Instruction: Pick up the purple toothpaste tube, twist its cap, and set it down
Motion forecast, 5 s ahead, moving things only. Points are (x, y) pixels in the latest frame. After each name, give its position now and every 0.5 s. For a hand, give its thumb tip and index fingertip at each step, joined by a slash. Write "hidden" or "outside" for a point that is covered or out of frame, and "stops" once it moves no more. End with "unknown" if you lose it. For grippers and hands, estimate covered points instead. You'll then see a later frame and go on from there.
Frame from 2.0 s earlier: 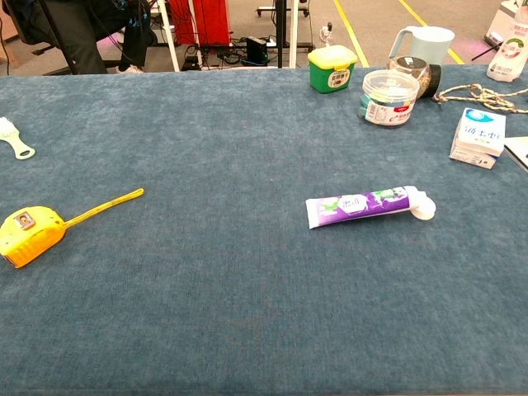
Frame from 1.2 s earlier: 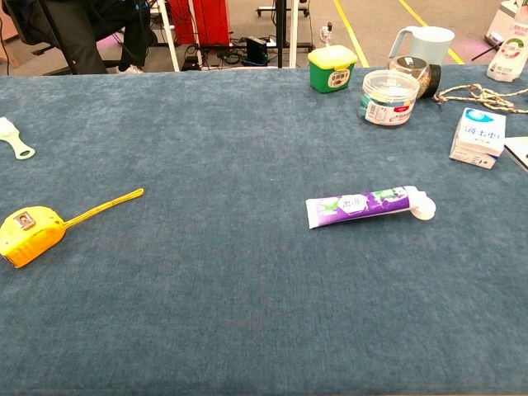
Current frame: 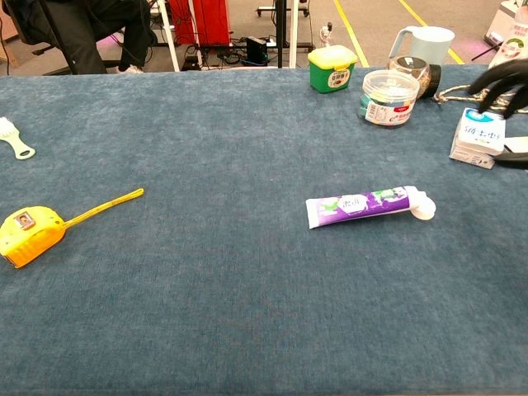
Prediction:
purple toothpaste tube: (369, 205) (369, 205) (369, 205) (373, 214) (375, 234) (375, 234) (375, 234) (383, 227) (404, 212) (427, 203) (427, 203)
right robot hand: (496, 158)/(471, 91) (415, 195)/(392, 144) (405, 215)/(384, 167) (423, 233)/(399, 186) (419, 262)/(388, 208) (381, 241)/(351, 176) (346, 237)/(321, 161) (348, 232)/(326, 158) (372, 217)/(353, 146) (406, 201)/(391, 132) (456, 200)/(439, 140)

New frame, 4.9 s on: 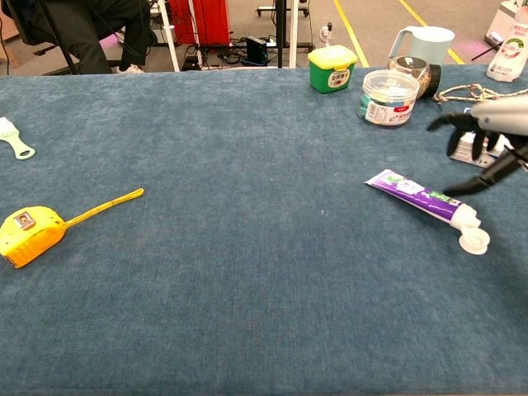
purple toothpaste tube: (427, 203) (427, 203) (423, 205) (379, 224) (352, 220) (352, 220) (352, 220) (371, 218) (418, 221) (439, 222) (447, 227)
right robot hand: (446, 192)/(429, 128) (497, 232)/(481, 190) (478, 250)/(464, 211) (403, 258)/(400, 229) (352, 233)/(363, 211) (354, 220)/(329, 177) (347, 233)/(313, 186) (365, 237)/(333, 194) (417, 235)/(384, 192) (444, 236)/(411, 192) (461, 244)/(426, 198)

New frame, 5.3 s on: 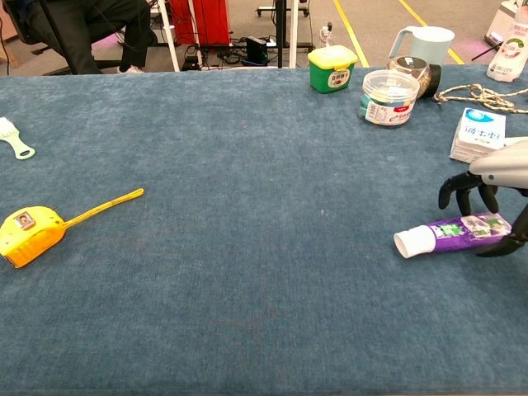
purple toothpaste tube: (459, 234) (460, 238) (460, 238) (460, 238) (460, 238) (468, 237) (464, 223) (439, 201) (418, 187) (398, 179) (375, 176)
left robot hand: outside outside outside outside outside outside outside outside outside (81, 95)/(134, 56) (194, 0)/(231, 50)
right robot hand: (478, 252)/(442, 206) (477, 249)/(452, 208) (463, 249)/(448, 212) (456, 253)/(445, 217) (454, 257)/(448, 223) (463, 251)/(452, 222) (450, 235)/(452, 207) (423, 215)/(432, 184) (402, 202)/(413, 172) (380, 193)/(391, 160) (355, 190)/(364, 149)

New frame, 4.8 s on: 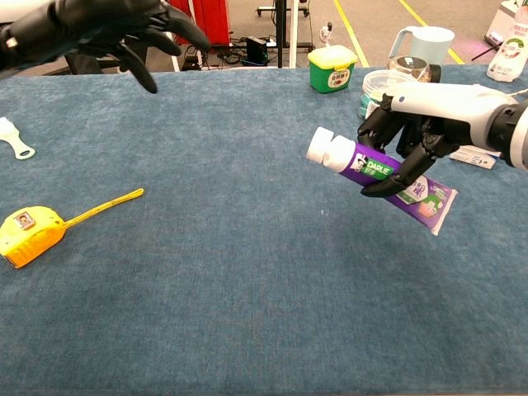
purple toothpaste tube: (383, 177) (364, 174) (348, 163) (339, 150) (332, 148) (333, 146) (336, 143) (340, 134) (344, 131) (349, 126) (354, 124)
left robot hand: (169, 0)/(207, 46) (231, 0)/(266, 54) (260, 0)/(311, 53) (309, 0)/(353, 58) (337, 0)/(370, 57) (344, 0)/(372, 48) (335, 0)/(372, 36) (318, 0)/(369, 25) (316, 0)/(367, 23) (313, 0)/(366, 18) (317, 0)/(371, 13)
right robot hand: (364, 191)/(372, 153) (342, 188)/(353, 144) (324, 177)/(336, 130) (315, 164)/(328, 114) (307, 161)/(323, 110) (305, 156)/(322, 106) (305, 150)/(324, 101) (307, 139)/(329, 93) (307, 133)/(331, 89) (308, 124)/(334, 85) (311, 118)/(338, 81)

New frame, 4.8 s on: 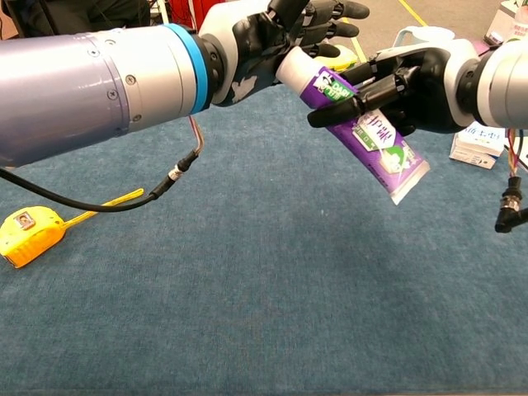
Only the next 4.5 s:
purple toothpaste tube: (352, 122) (357, 128) (361, 131) (391, 189) (391, 207) (379, 216) (370, 223) stops
left robot hand: (312, 0)/(367, 12) (324, 0)/(377, 14) (314, 0)/(375, 14) (157, 0)/(212, 21) (74, 0)/(125, 23) (55, 7)/(95, 13) (40, 13)/(70, 5) outside outside outside
right robot hand: (310, 119)/(337, 82) (313, 118)/(340, 79) (318, 125)/(347, 86) (353, 190)/(361, 148) (360, 190)/(377, 148) (387, 145)/(396, 122) (409, 110)/(411, 101) outside outside outside

